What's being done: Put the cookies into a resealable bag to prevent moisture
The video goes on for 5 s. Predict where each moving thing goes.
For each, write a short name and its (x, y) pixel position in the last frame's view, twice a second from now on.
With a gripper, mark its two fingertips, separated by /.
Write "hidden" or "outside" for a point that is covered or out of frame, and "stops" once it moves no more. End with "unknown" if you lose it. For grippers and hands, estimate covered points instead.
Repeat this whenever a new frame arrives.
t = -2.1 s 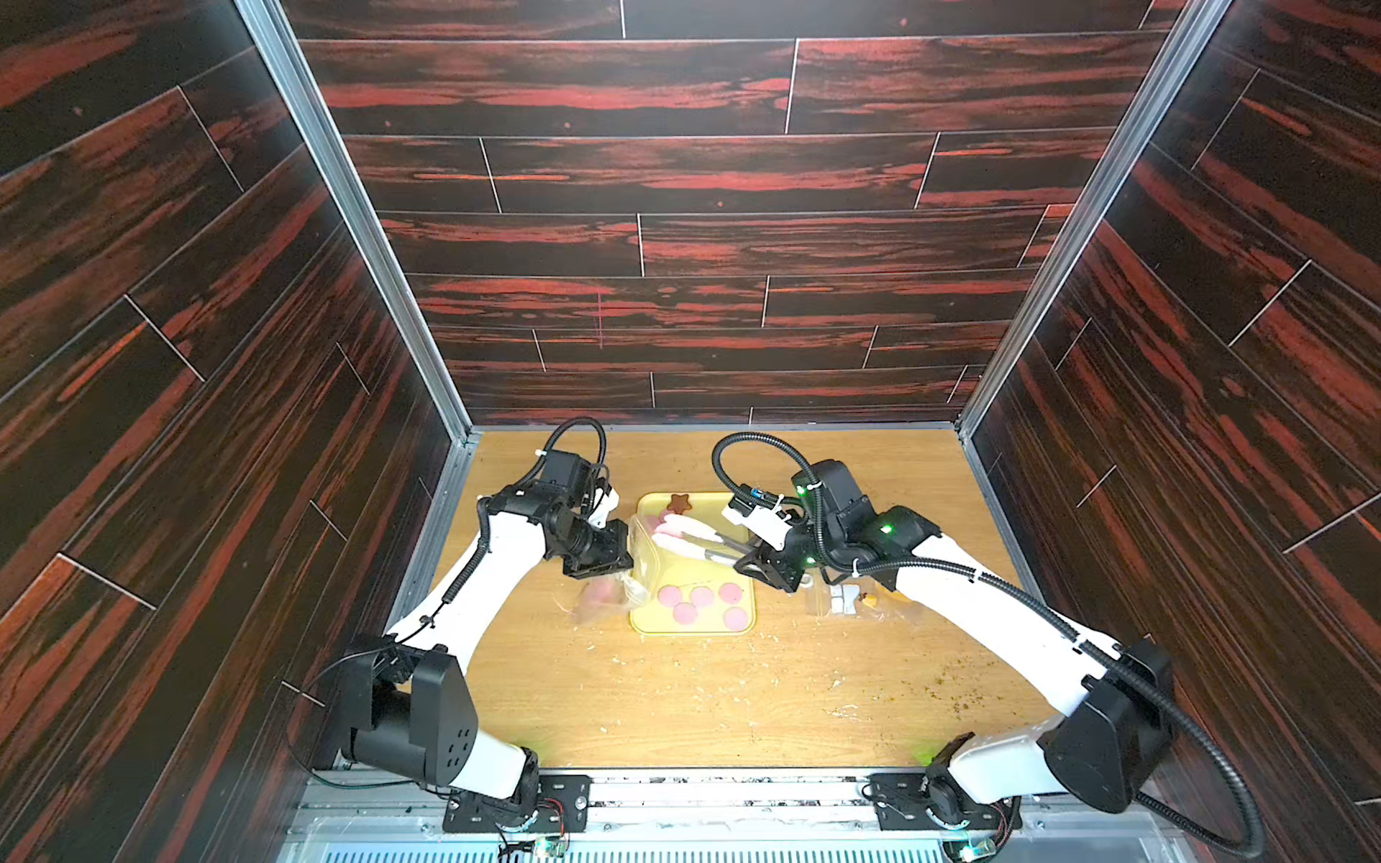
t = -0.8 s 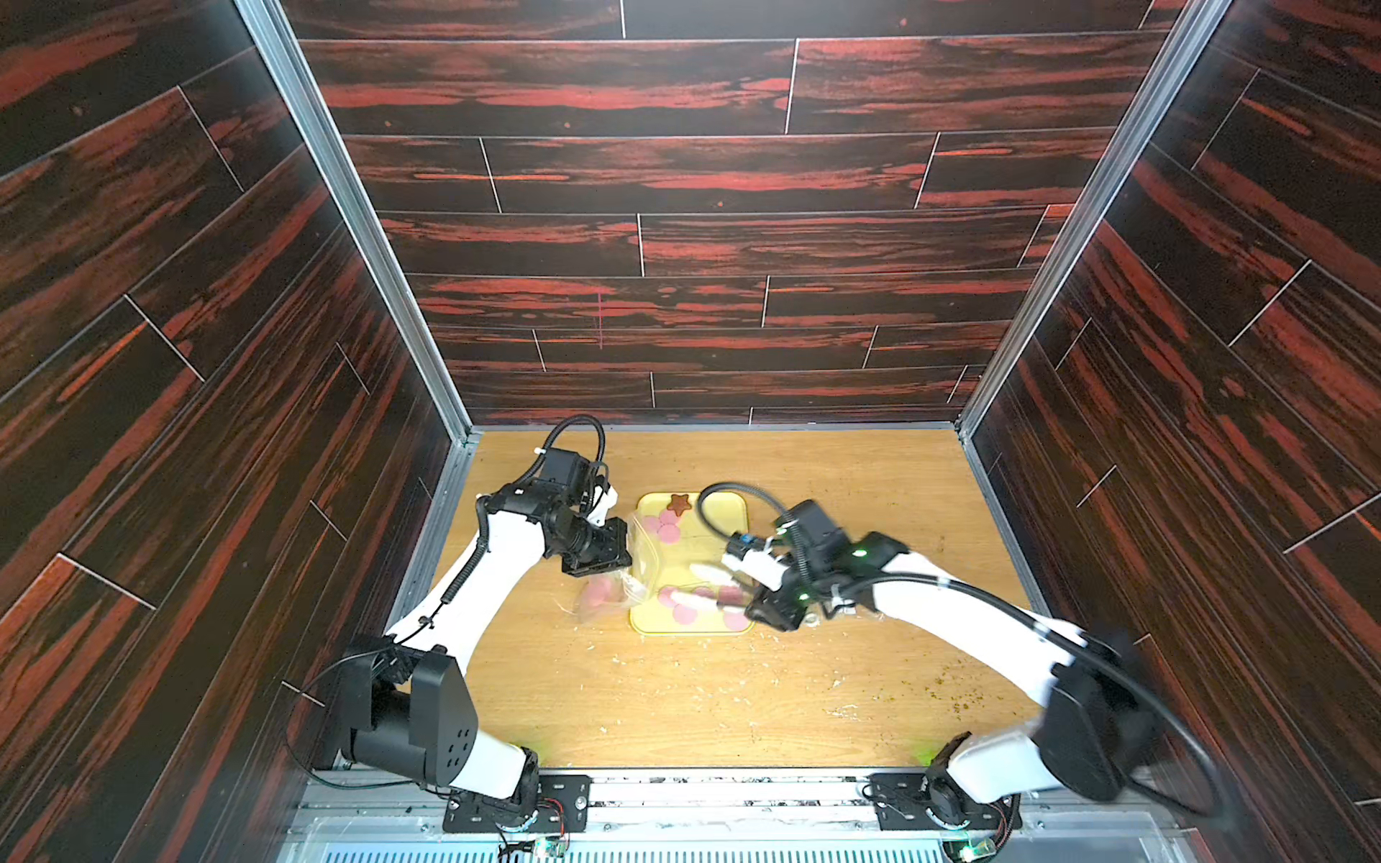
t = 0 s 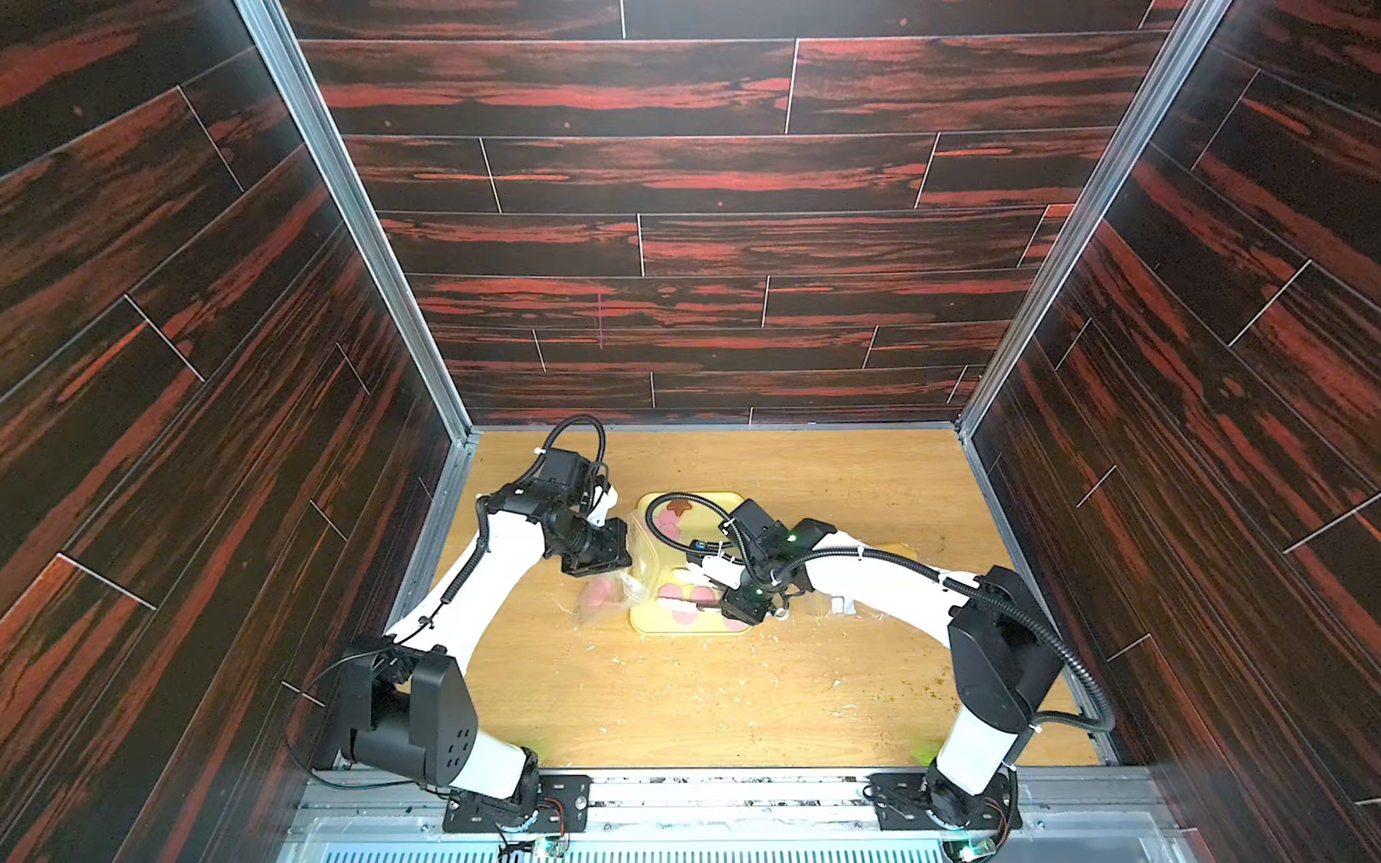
white-tipped tongs: (708, 589) (720, 585) (738, 561) (699, 559) (701, 557) (726, 602) (728, 605) (724, 588) (720, 576) (719, 584) (714, 588)
round pink cookie: (671, 591) (682, 583) (699, 552) (653, 549) (606, 590) stops
round pink cookie: (684, 613) (684, 613) (684, 613) (684, 613) (684, 613) (684, 613) (688, 609) (685, 593) stops
robot's right gripper: (721, 606)/(732, 584) (723, 599)/(732, 581) (751, 576)/(763, 558) (722, 573)/(731, 554) (719, 575)/(731, 552) (753, 624)/(765, 601) (740, 619)/(751, 595) (736, 602)/(746, 578) (727, 595)/(739, 572) stops

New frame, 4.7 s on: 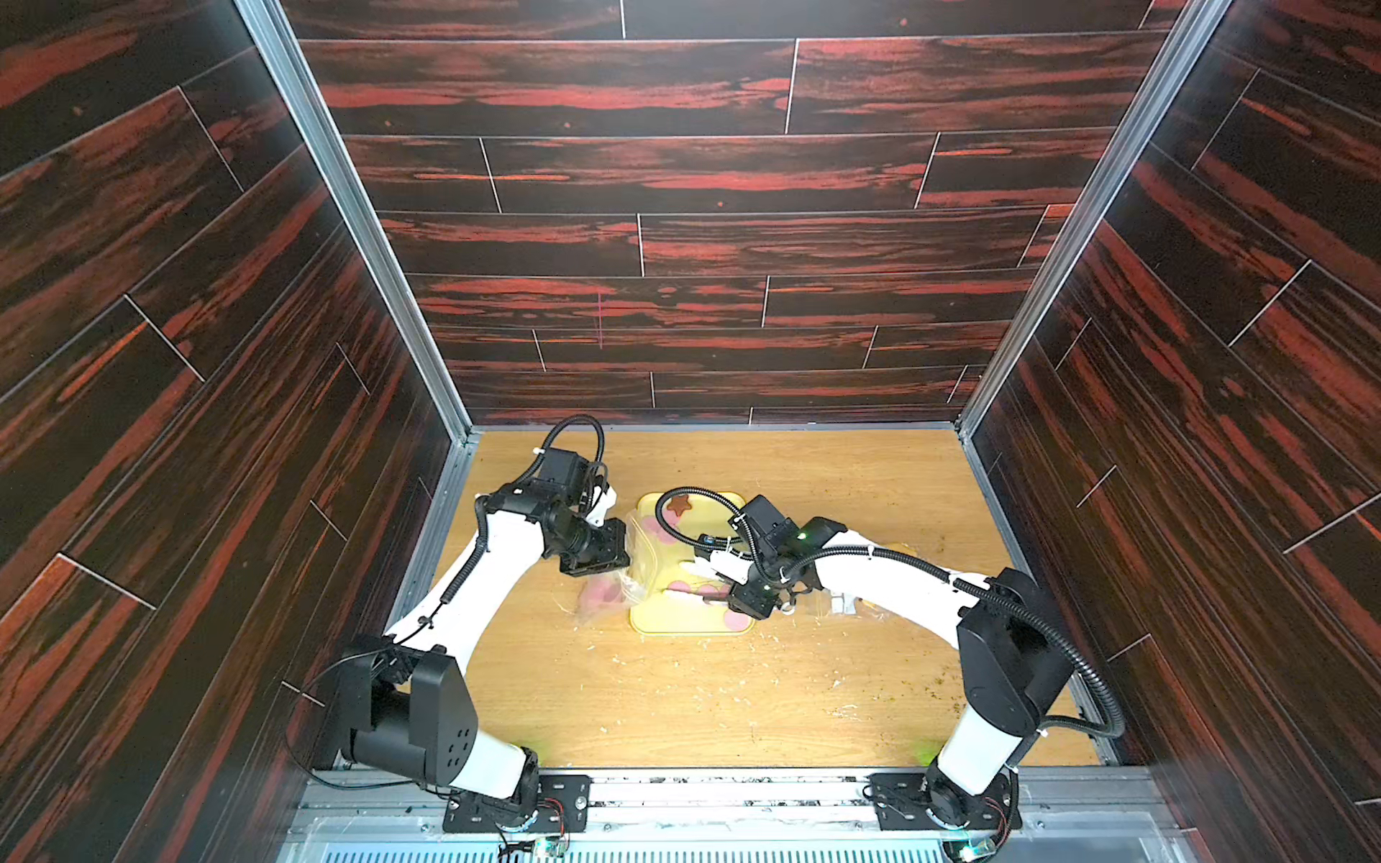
white-tipped tongs: (719, 587) (712, 589) (714, 592) (718, 592) (726, 568) (707, 560) (711, 557) (736, 573) (748, 590) (750, 593) (741, 573)
round pink cookie: (680, 587) (679, 591) (677, 591) (679, 588) (686, 558) (645, 570) (608, 593) stops
round pink cookie: (706, 595) (706, 595) (706, 595) (706, 595) (706, 595) (706, 595) (706, 595) (706, 595) (707, 593) (711, 588) (702, 565)
robot's right gripper: (728, 599)/(739, 577) (721, 604)/(732, 582) (726, 610)/(737, 588) (730, 607)/(738, 590) (745, 586)/(756, 569) (726, 579)/(734, 561) (716, 580)/(727, 557) (763, 597)/(778, 576) (758, 610)/(771, 589) (759, 612)/(769, 594) (758, 597)/(768, 580)

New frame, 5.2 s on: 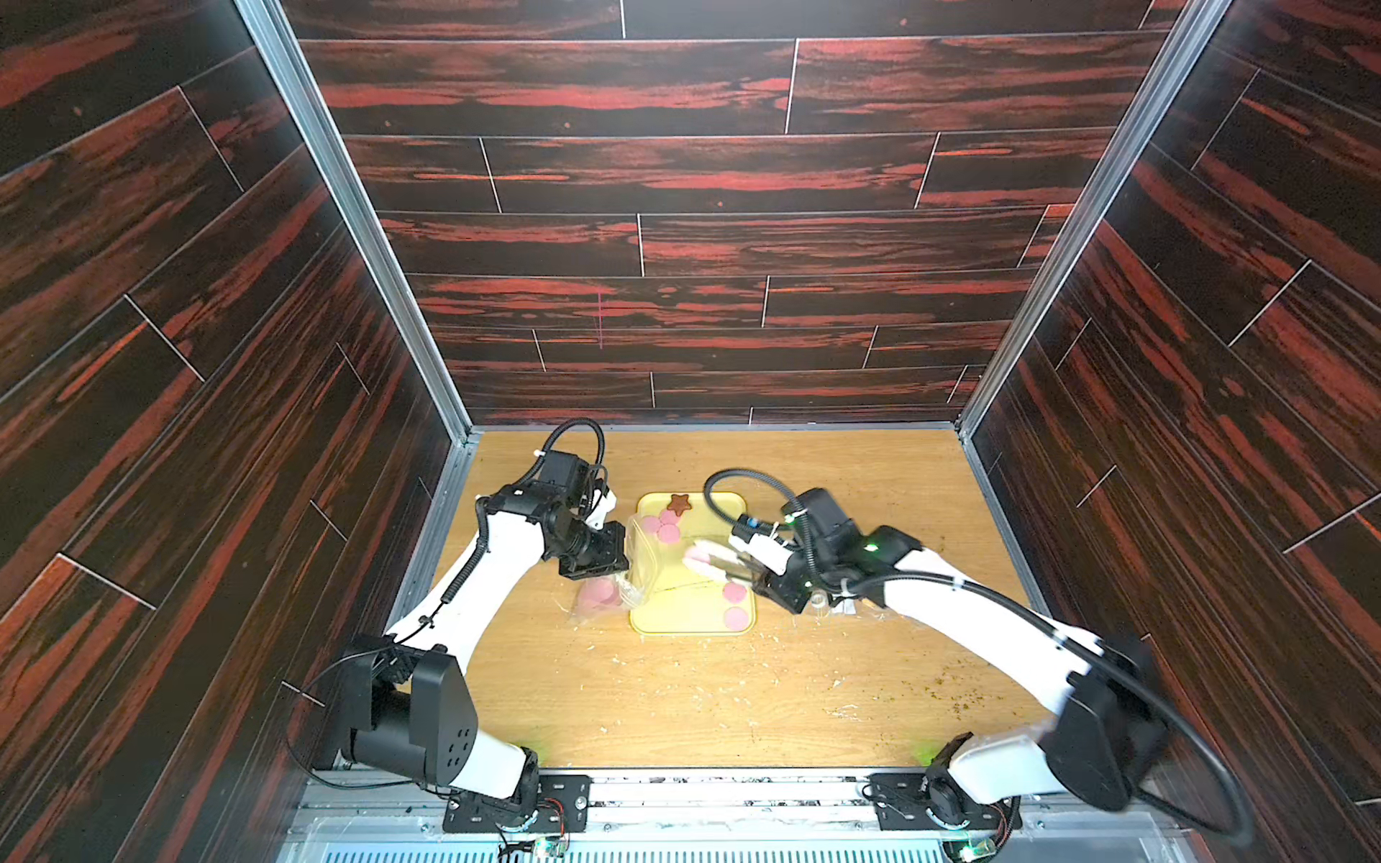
white-tipped tongs: (736, 563) (695, 561) (708, 550) (744, 550) (744, 561) (715, 569) stops
round pink cookie: (697, 554) (654, 550) (625, 574) (612, 588) stops
robot's left gripper: (626, 567)/(626, 567) (626, 567)/(626, 567) (626, 567)/(626, 567) (625, 563)/(625, 563) (621, 557)/(621, 557) (621, 555)/(621, 555) (620, 554)/(620, 554) (604, 548)/(604, 548) (600, 541)/(600, 541) stops
robot's right gripper: (754, 582)/(764, 565) (720, 576)/(728, 559) (709, 578)/(719, 556) (780, 567)/(798, 549) (743, 585)/(761, 568) (722, 588)/(742, 568) (716, 588)/(743, 561) (667, 592)/(688, 566) (626, 563)/(642, 544) (626, 557)/(633, 547) (629, 554)/(629, 554)

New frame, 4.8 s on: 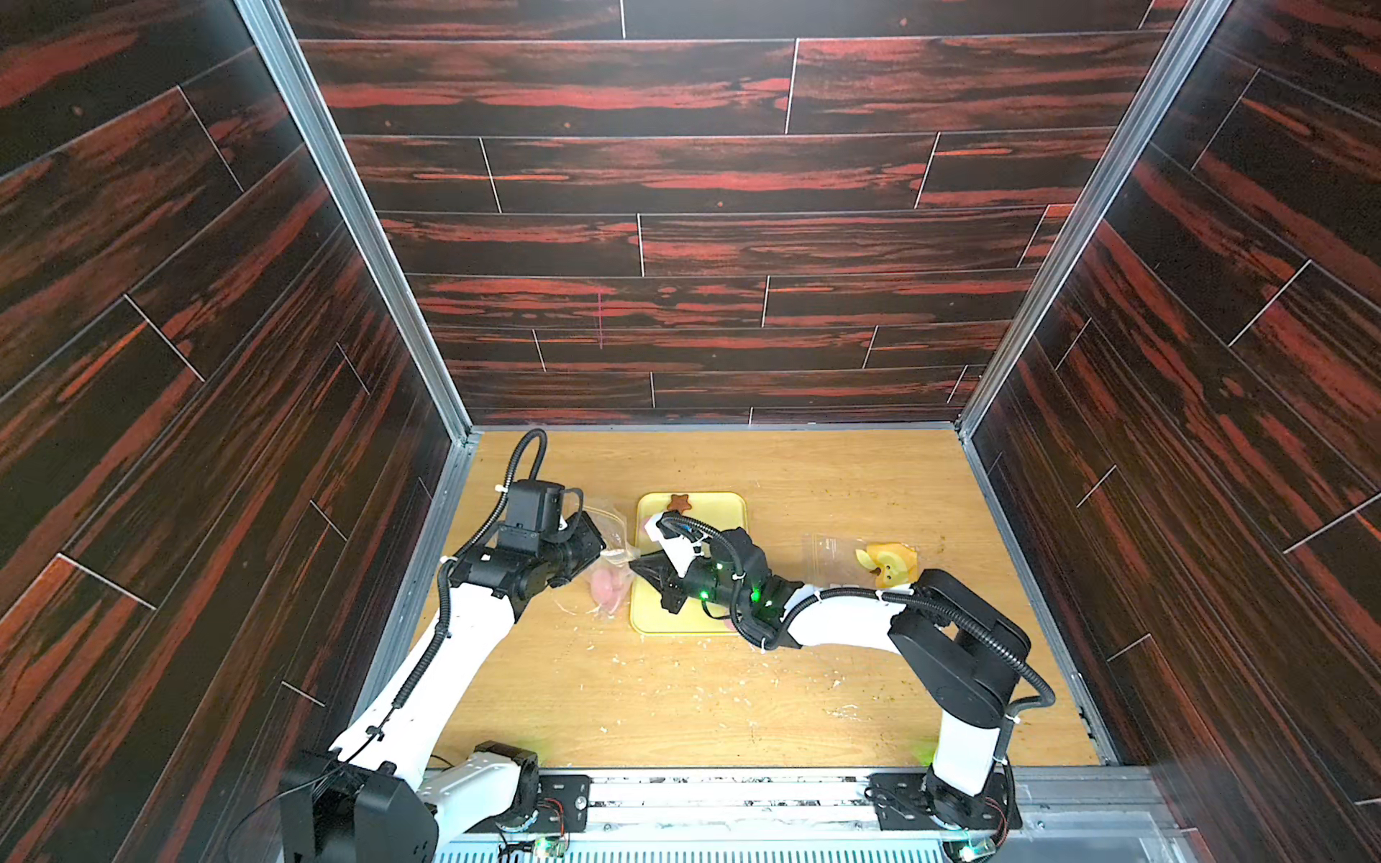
clear resealable bag: (606, 563) (614, 572) (648, 607) (681, 653) stops
round pink cookie: (608, 585) (617, 601) (662, 644) (704, 686) (705, 688) (709, 684) (705, 678) stops
round pink cookie: (606, 595) (621, 612) (665, 656) (710, 695) (708, 695) (711, 690) stops
round pink cookie: (604, 585) (615, 599) (658, 644) (697, 689) (699, 690) (701, 686) stops
round pink cookie: (608, 576) (616, 592) (659, 633) (701, 676) (707, 679) (712, 675) stops
robot's left gripper: (598, 540)/(598, 540) (556, 536)/(590, 518) (582, 511)/(622, 520) (643, 562)/(670, 596) (694, 592)/(708, 631) (719, 608)/(725, 634) (722, 619)/(723, 622) (720, 624)/(720, 624) (715, 617)/(719, 632) (688, 604)/(696, 629) (676, 611)/(680, 624)
robot's right gripper: (628, 554)/(630, 552) (629, 560)/(629, 559) (672, 595)/(672, 595) (721, 631)/(721, 631) (727, 624)/(727, 624) (730, 619)/(730, 619) (730, 619)/(730, 618) (726, 621)/(727, 608) (722, 613)/(722, 613) stops

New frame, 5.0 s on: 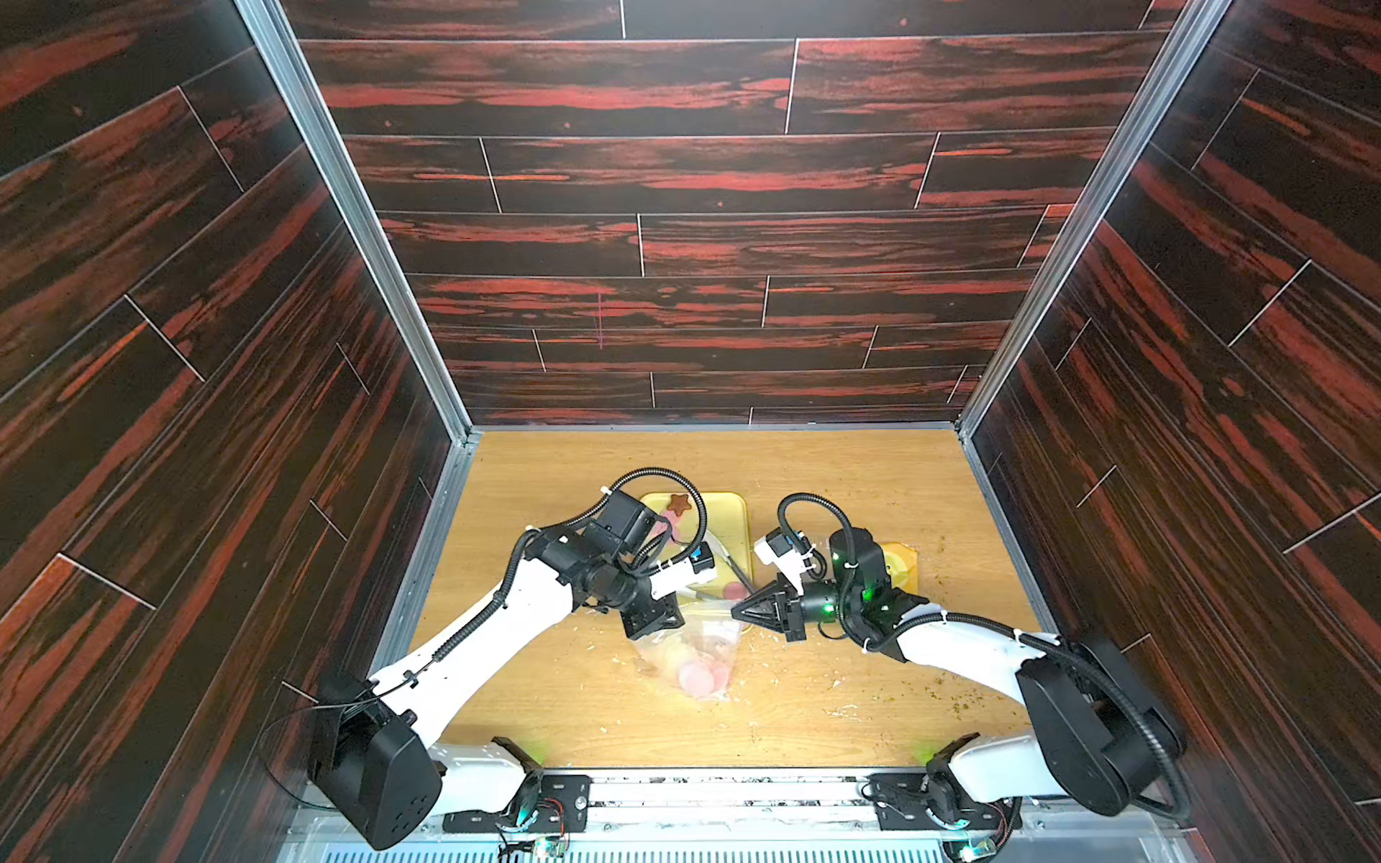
clear resealable bag: (690, 649) (688, 649) (693, 645) (719, 636) stops
round pink cookie: (701, 675) (697, 675) (706, 669) (734, 656) stops
round pink cookie: (706, 682) (701, 682) (710, 675) (736, 665) stops
round pink cookie: (695, 677) (690, 677) (699, 673) (727, 662) stops
round pink cookie: (706, 667) (701, 667) (708, 660) (736, 647) stops
robot's left gripper: (676, 611)/(680, 624) (672, 619)/(673, 619) (678, 631)/(678, 631) (668, 632)/(671, 639) (693, 582)/(706, 612) (743, 589)/(750, 609) (748, 605)/(748, 605) (746, 611)/(746, 611) (739, 602)/(745, 615) (739, 613)/(739, 613) (727, 611)/(727, 612)
robot's right gripper: (729, 606)/(729, 606) (734, 603)/(734, 603) (738, 597)/(738, 597) (761, 597)/(761, 597) (758, 602)/(758, 602) stops

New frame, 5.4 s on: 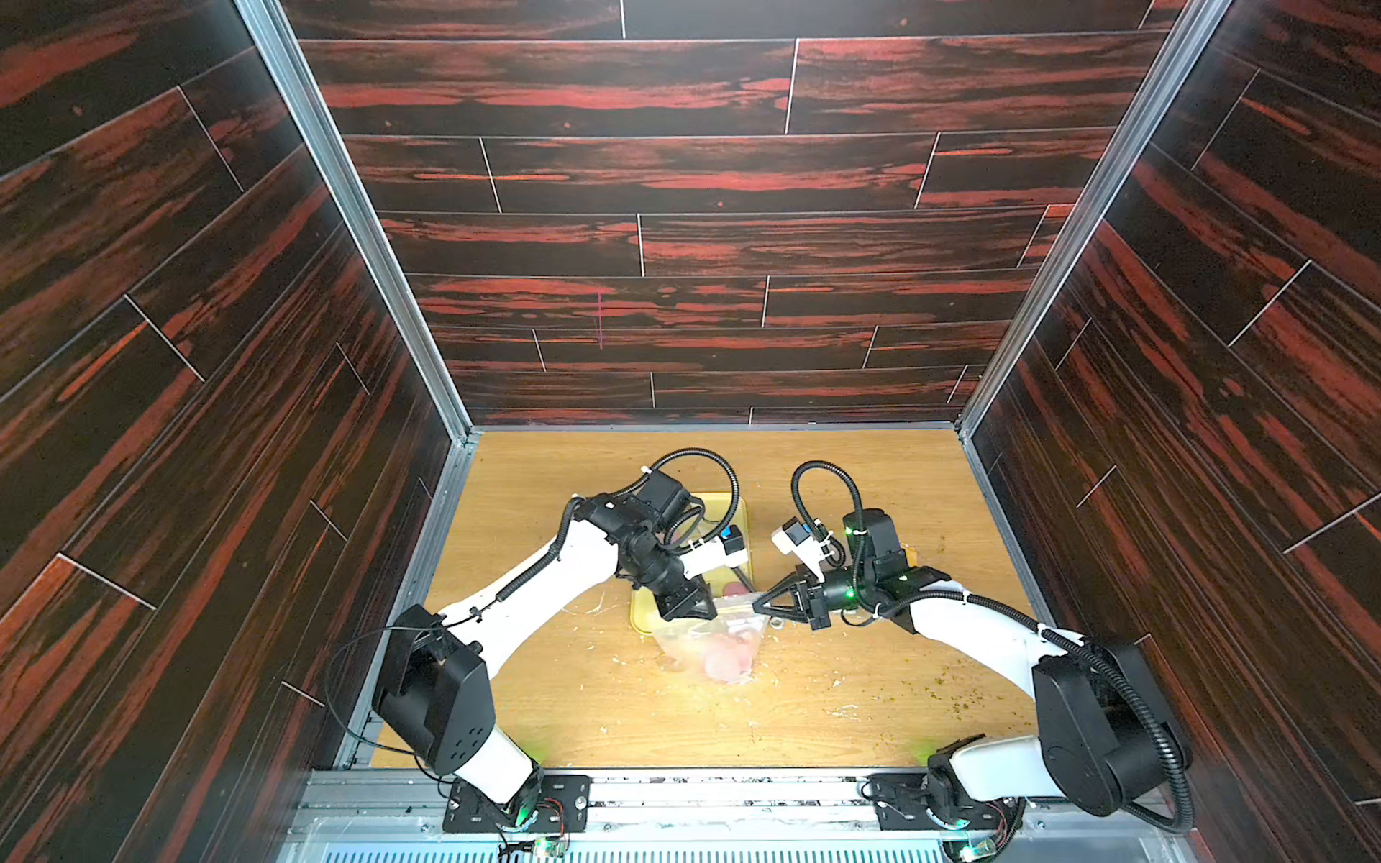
clear resealable bag: (712, 639) (712, 639) (713, 637) (708, 636) (697, 636) (688, 637) (686, 638) (686, 638) (689, 637) (683, 641) (678, 649)
round pink cookie: (727, 660) (727, 662) (727, 662) (722, 660) (713, 657) (705, 654) (700, 654) (699, 654) (700, 655) (691, 660) (682, 667)
round pink cookie: (732, 667) (732, 668) (732, 669) (726, 667) (716, 663) (707, 660) (703, 660) (701, 660) (702, 661) (693, 666) (684, 673)
round pink cookie: (721, 665) (721, 666) (721, 667) (715, 665) (705, 661) (696, 658) (693, 658) (693, 658) (693, 658) (684, 662) (675, 669)
round pink cookie: (732, 652) (732, 653) (732, 654) (727, 652) (719, 649) (711, 647) (707, 647) (706, 647) (706, 648) (697, 653) (688, 660)
robot's left gripper: (711, 612)/(713, 616) (692, 613)/(693, 614) (676, 618)/(676, 618) (670, 620)/(670, 620) (665, 619)/(665, 619) (661, 622)/(661, 622) (655, 616)/(655, 616) (658, 610)/(665, 621) (681, 602)/(682, 603) (675, 610)/(675, 610) (673, 612)/(673, 612)
robot's right gripper: (751, 602)/(751, 602) (754, 604)/(754, 604) (756, 606)/(756, 606) (759, 605)/(759, 605) (738, 602)/(743, 574) (695, 613)/(698, 584) (693, 601)/(693, 600) (709, 609)/(709, 609) (713, 608)/(713, 608) (710, 614)/(714, 589) (689, 612)/(689, 581)

